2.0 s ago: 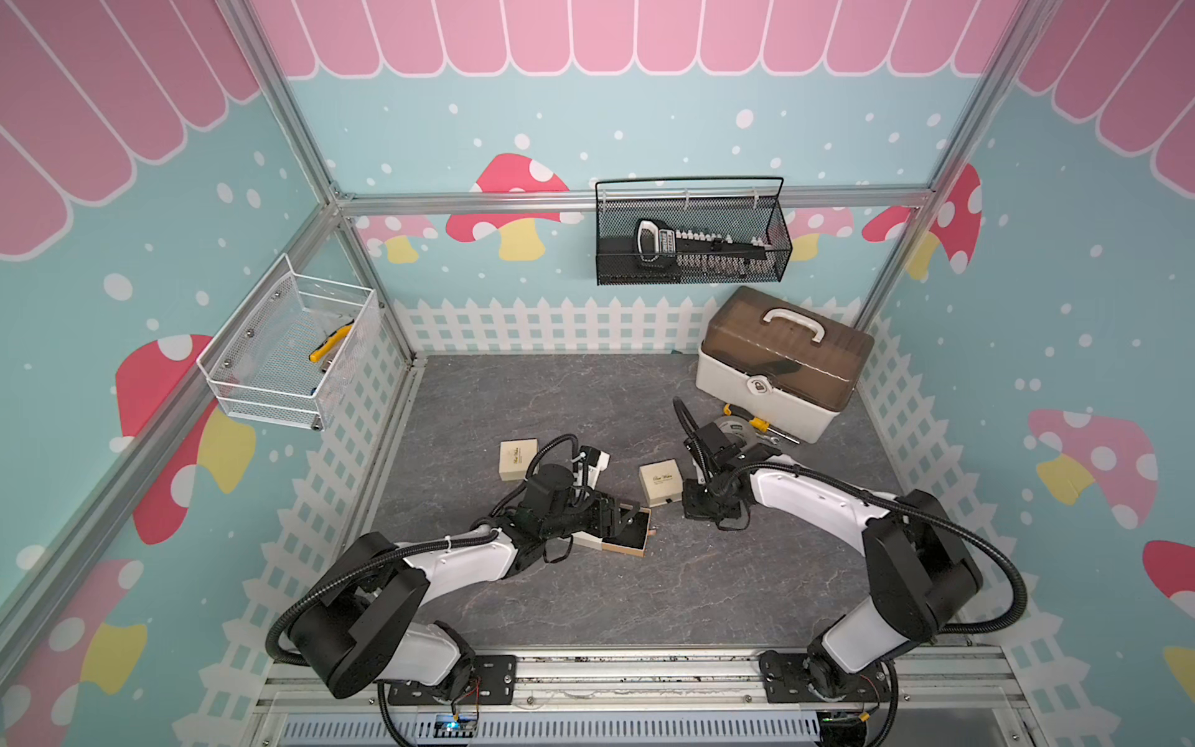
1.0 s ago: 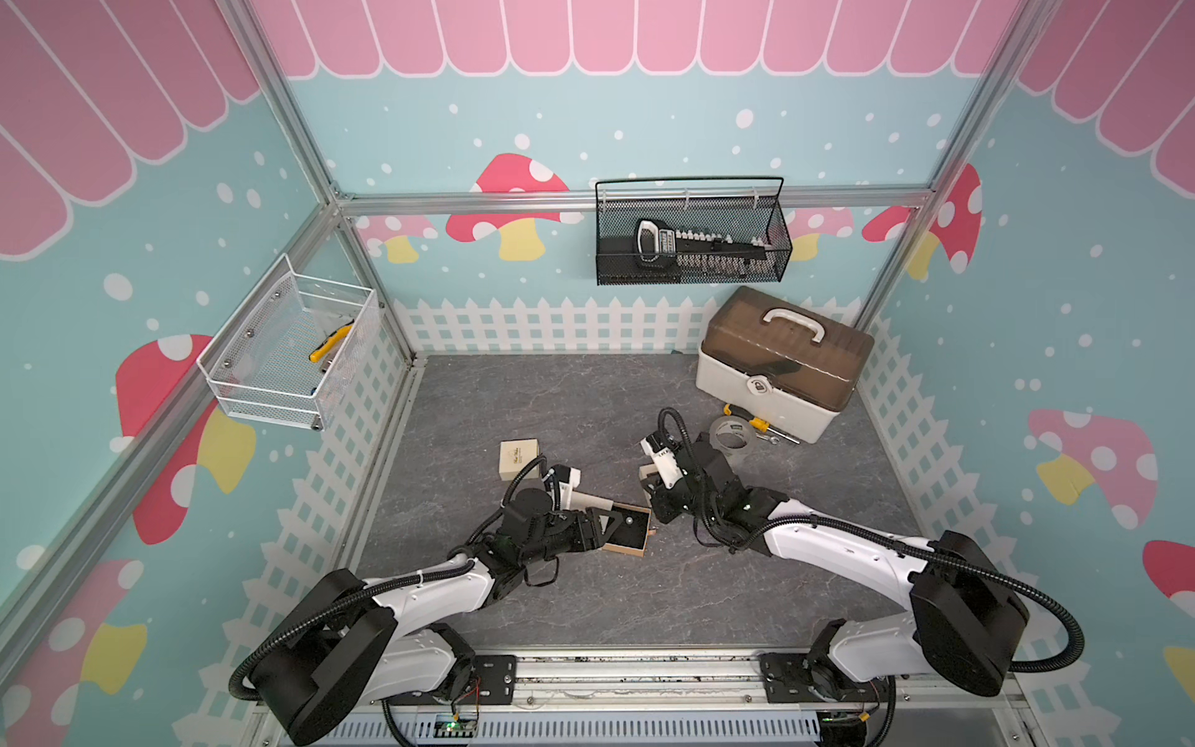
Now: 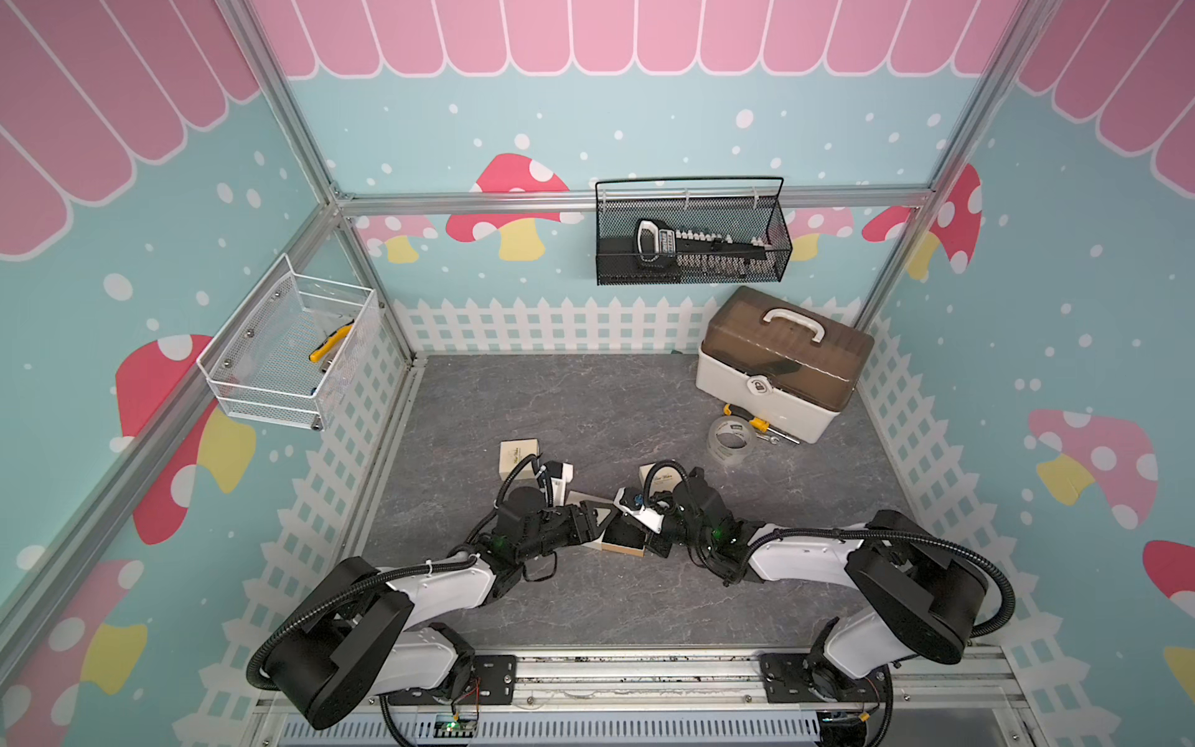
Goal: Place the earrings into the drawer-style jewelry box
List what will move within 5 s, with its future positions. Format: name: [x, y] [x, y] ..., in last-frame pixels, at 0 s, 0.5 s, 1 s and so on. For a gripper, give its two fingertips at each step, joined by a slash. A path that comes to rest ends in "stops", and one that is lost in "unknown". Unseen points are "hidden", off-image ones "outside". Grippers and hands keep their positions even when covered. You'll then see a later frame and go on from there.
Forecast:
robot's left gripper: [598, 513]/[616, 509] [598, 517]/[616, 514] [598, 519]/[615, 516] [597, 520]/[615, 517] [596, 520]/[614, 517] [594, 520]/[611, 517] [593, 521]/[611, 518] [592, 507]/[610, 506] [566, 496]/[589, 492] [555, 501]/[586, 496] [562, 508]/[590, 503]
robot's right gripper: [624, 516]/[625, 514] [621, 522]/[622, 520] [621, 527]/[621, 525] [620, 531]/[621, 528] [620, 534]/[621, 531] [621, 539]/[622, 536] [620, 542]/[623, 532] [619, 522]/[622, 514] [627, 511]/[628, 511] [658, 532]/[658, 531] [652, 535]/[652, 535]

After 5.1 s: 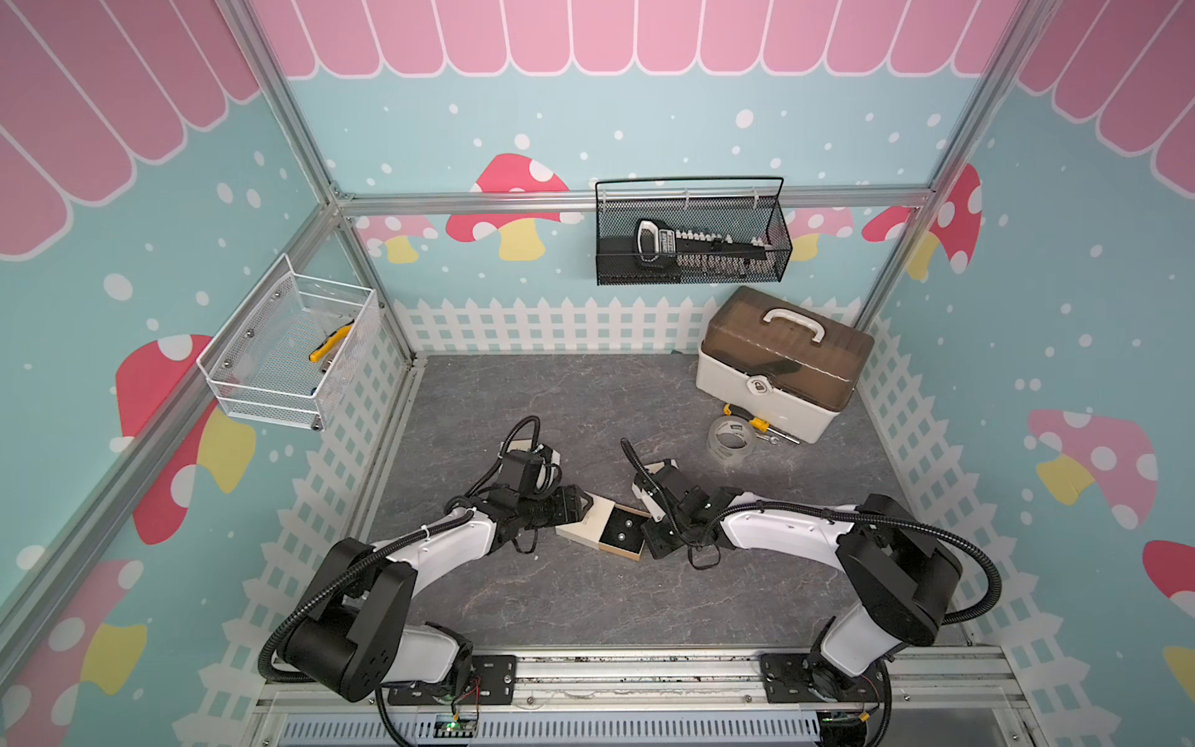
cream drawer jewelry box: [603, 527] [598, 524] [591, 519] [581, 516] [558, 514] [515, 512] stops
cream drawer jewelry box: [661, 482] [661, 482] [661, 482] [661, 482] [661, 482] [661, 482] [661, 482] [662, 483] [660, 486] [644, 498] [633, 502]
robot's left gripper: [564, 507]/[592, 502] [565, 510]/[591, 505] [564, 512]/[589, 506] [561, 511]/[586, 505] [537, 507]/[562, 497] [488, 513]/[514, 493] [455, 504]/[493, 474] [574, 455]/[613, 449] [618, 468]/[651, 465] [589, 467]/[622, 461] [561, 481]/[596, 475]
robot's right gripper: [650, 536]/[650, 536] [637, 532]/[638, 532] [625, 528]/[625, 528] [607, 519]/[607, 519] [582, 518]/[583, 518] [540, 506]/[540, 505] [565, 490]/[575, 483] [654, 463]/[694, 456] [658, 469]/[686, 467] [637, 479]/[656, 476] [604, 484]/[624, 476]

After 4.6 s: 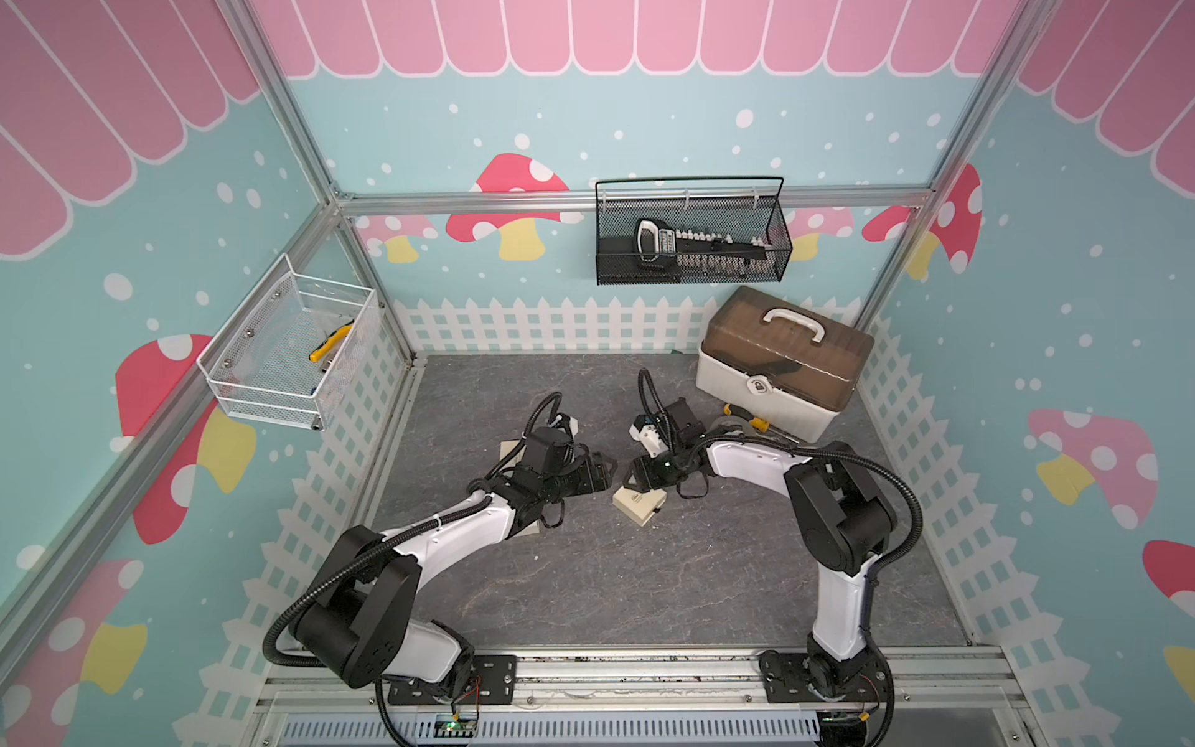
cream drawer jewelry box: [640, 500] [631, 502] [622, 504] [614, 506] stops
robot's left gripper: [581, 470]/[615, 464] [567, 483]/[599, 479] [586, 495]/[610, 495] [588, 504]/[607, 504] [590, 504]/[607, 504] [592, 505]/[608, 505] [590, 505]/[607, 505] [590, 504]/[607, 504] [587, 511]/[603, 510] stops
robot's right gripper: [625, 484]/[642, 480] [620, 480]/[639, 472] [643, 519]/[655, 512] [635, 515]/[643, 510] [632, 516]/[639, 512] [629, 521]/[633, 519] [632, 522]/[632, 521] [645, 521]/[646, 521] [651, 505]/[660, 505] [639, 507]/[652, 508] [636, 508]/[646, 508]

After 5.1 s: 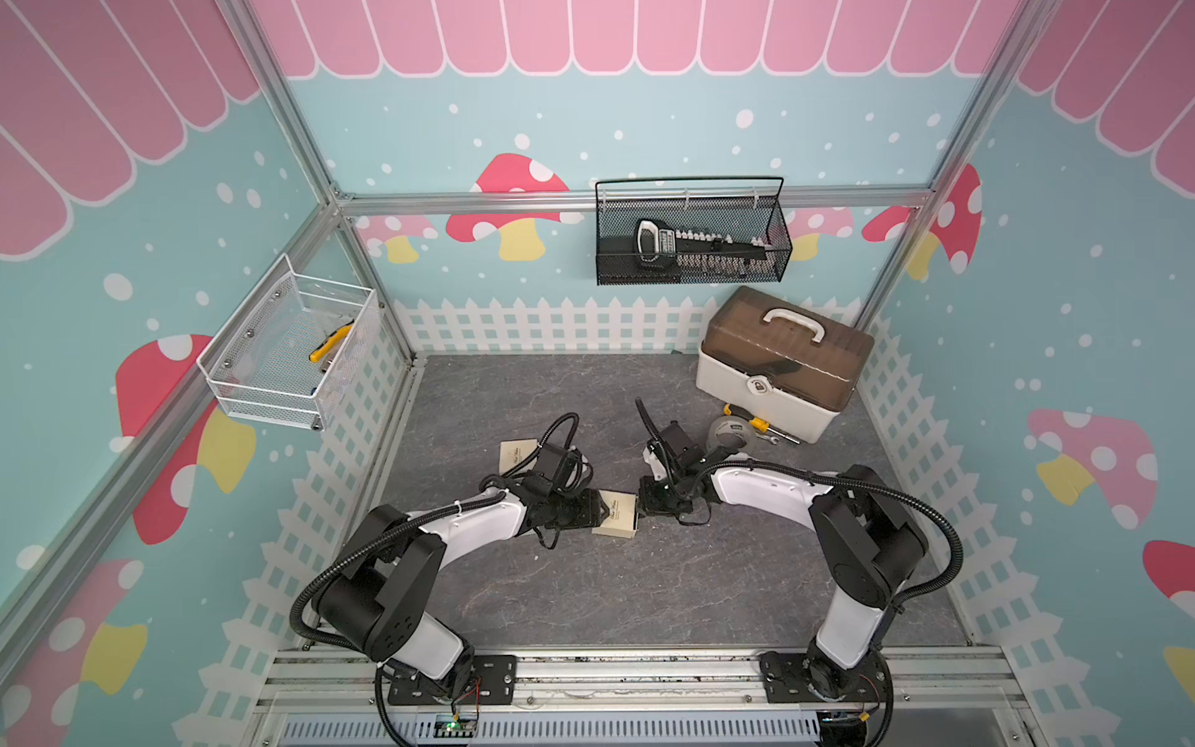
robot's left gripper: [586, 515]/[608, 513] [589, 515]/[609, 513] [590, 515]/[609, 513] [592, 514]/[609, 513] [593, 514]/[610, 512] [594, 513]/[611, 512] [593, 513]/[612, 511] [593, 499]/[617, 498] [619, 531]/[642, 534] stops
robot's right gripper: [638, 508]/[647, 508] [636, 505]/[645, 504] [637, 505]/[644, 505] [644, 504]/[645, 504] [655, 504]/[655, 503] [662, 504]/[662, 504] [661, 505]/[670, 504] [668, 510]/[673, 508] [666, 541]/[670, 538] stops

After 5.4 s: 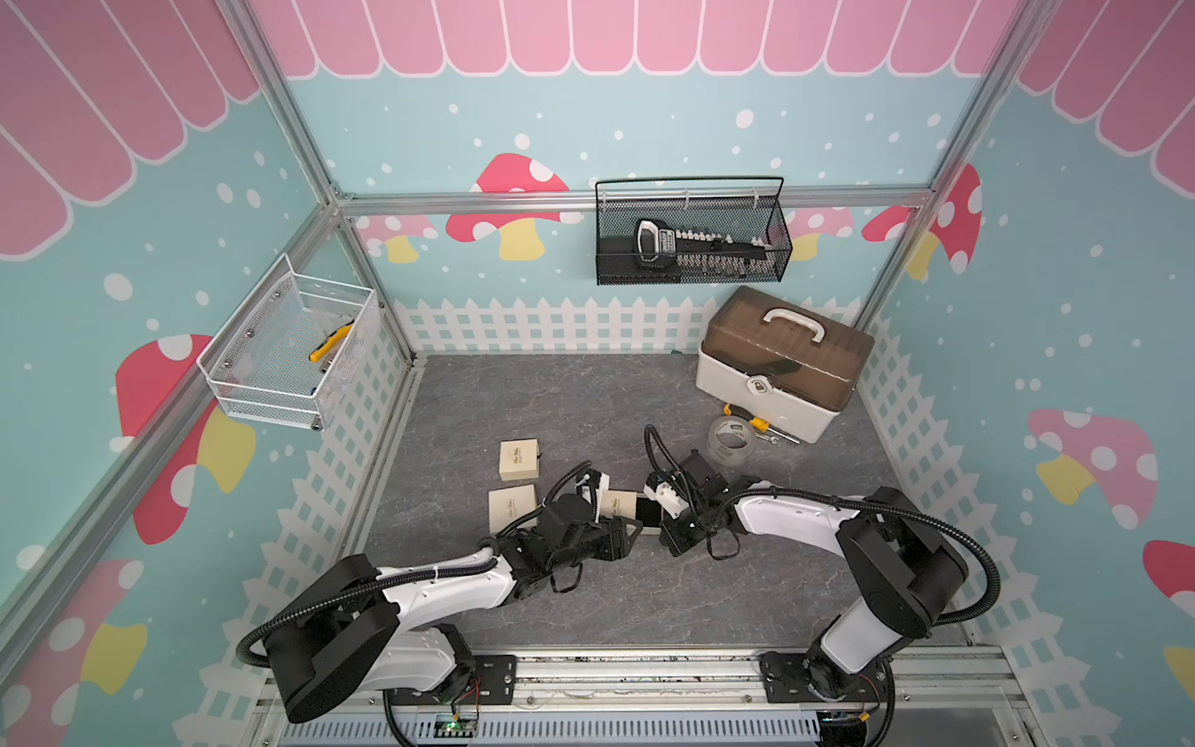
robot's left gripper: [617, 524]/[641, 526] [611, 519]/[636, 521] [609, 498]/[632, 498] [612, 496]/[635, 498] [616, 505]/[638, 507] stops
robot's right gripper: [662, 541]/[662, 541] [667, 541]/[667, 541] [665, 511]/[666, 511] [654, 504]/[655, 505] [649, 501]/[649, 501] stops

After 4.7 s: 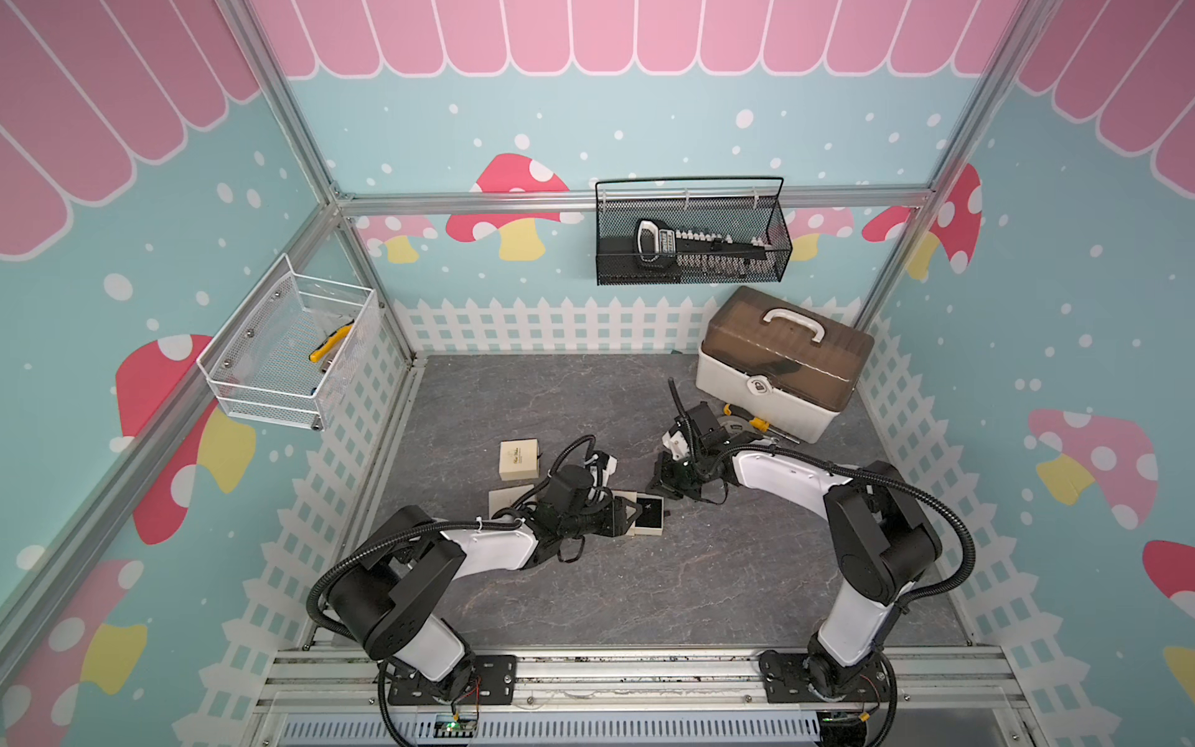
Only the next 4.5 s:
robot's left gripper: [623, 508]/[641, 510] [625, 507]/[642, 510] [625, 507]/[642, 510] [620, 492]/[640, 495] [657, 520]/[679, 528] [667, 536]/[688, 542] stops
robot's right gripper: [647, 491]/[647, 491] [647, 502]/[648, 503] [650, 505]/[650, 506] [662, 481]/[665, 482] [717, 526]/[718, 526] [714, 541]/[721, 538] [710, 538]/[717, 534] [707, 542]/[714, 537] stops

